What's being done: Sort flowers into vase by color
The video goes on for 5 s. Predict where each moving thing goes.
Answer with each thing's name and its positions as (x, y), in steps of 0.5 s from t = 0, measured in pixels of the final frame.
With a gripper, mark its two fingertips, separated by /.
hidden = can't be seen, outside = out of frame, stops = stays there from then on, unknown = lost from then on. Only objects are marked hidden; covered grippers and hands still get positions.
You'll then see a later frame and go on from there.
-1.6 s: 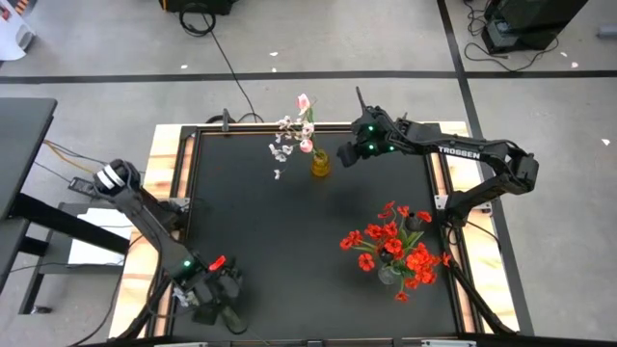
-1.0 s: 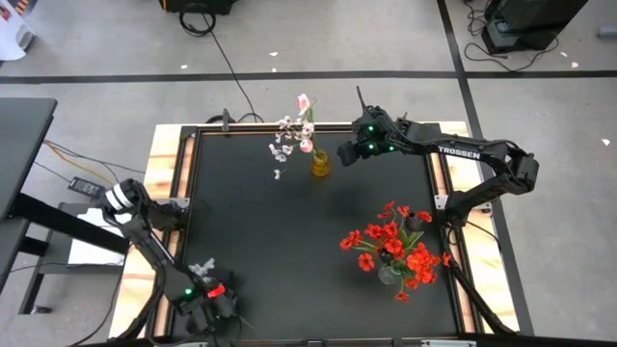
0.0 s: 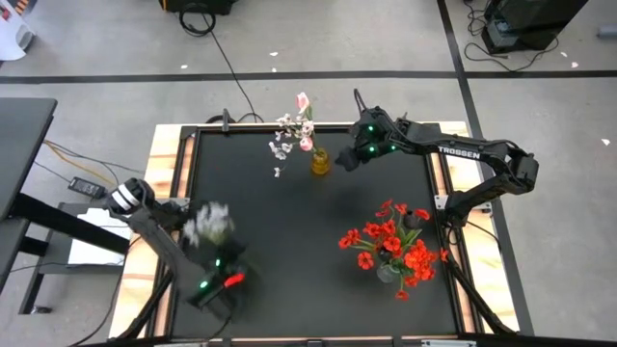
white flower bunch: (214, 238) (260, 193) (289, 165) (292, 162) (295, 163) (297, 164) (307, 151) (327, 131) (359, 104) (337, 107) (370, 91)
robot's left gripper: (235, 250)/(234, 251) (269, 181)/(268, 182) (305, 171)/(304, 171) (310, 173)/(310, 173) (314, 178)/(313, 179) (316, 178)/(316, 187) (297, 170)/(299, 181) (292, 167)/(296, 178) (301, 162)/(305, 173) (313, 159)/(316, 169) (275, 151)/(277, 156)
robot's right gripper: (335, 162)/(341, 159) (323, 174)/(323, 171) (317, 185)/(315, 182) (312, 183)/(311, 180) (314, 192)/(313, 191) (313, 188)/(313, 188) (320, 171)/(319, 171) (342, 160)/(341, 159) (356, 142)/(355, 141) (326, 155)/(326, 154) (354, 112)/(355, 112)

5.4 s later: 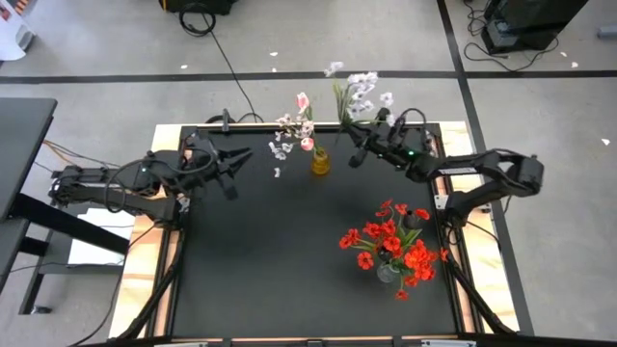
white flower bunch: (357, 99) (335, 104) (334, 107) (331, 121) (337, 138) stops
robot's left gripper: (251, 150)/(253, 154) (250, 154)/(252, 158) (249, 153)/(252, 157) (249, 153)/(252, 158) (248, 152)/(251, 156) (248, 153)/(250, 156) (245, 149)/(247, 153) (242, 145)/(242, 146) (229, 169)/(229, 169) (225, 178)/(225, 178) (226, 183)/(226, 183)
robot's right gripper: (344, 120)/(345, 120) (327, 124)/(328, 124) (326, 128)/(328, 125) (320, 148)/(325, 136) (328, 159)/(333, 147) (341, 153)/(347, 141) (373, 135)/(379, 124) (394, 131)/(394, 131) (418, 148)/(418, 148) (391, 167)/(391, 167) (385, 183)/(385, 183)

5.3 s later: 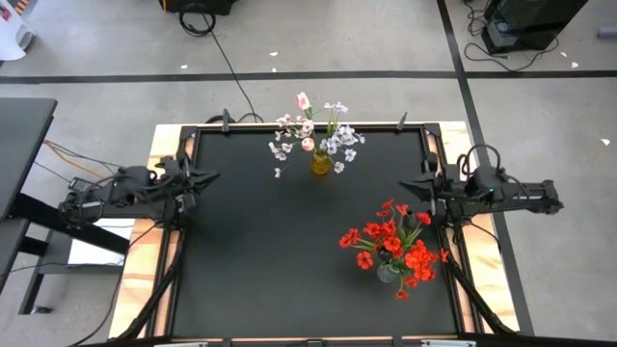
robot's left gripper: (221, 175)/(221, 175) (231, 183)/(231, 183) (242, 196)/(242, 196) (241, 197)/(241, 197) (242, 200)/(242, 200) stops
robot's right gripper: (399, 181)/(399, 181) (396, 189)/(396, 189) (391, 197)/(391, 197) stops

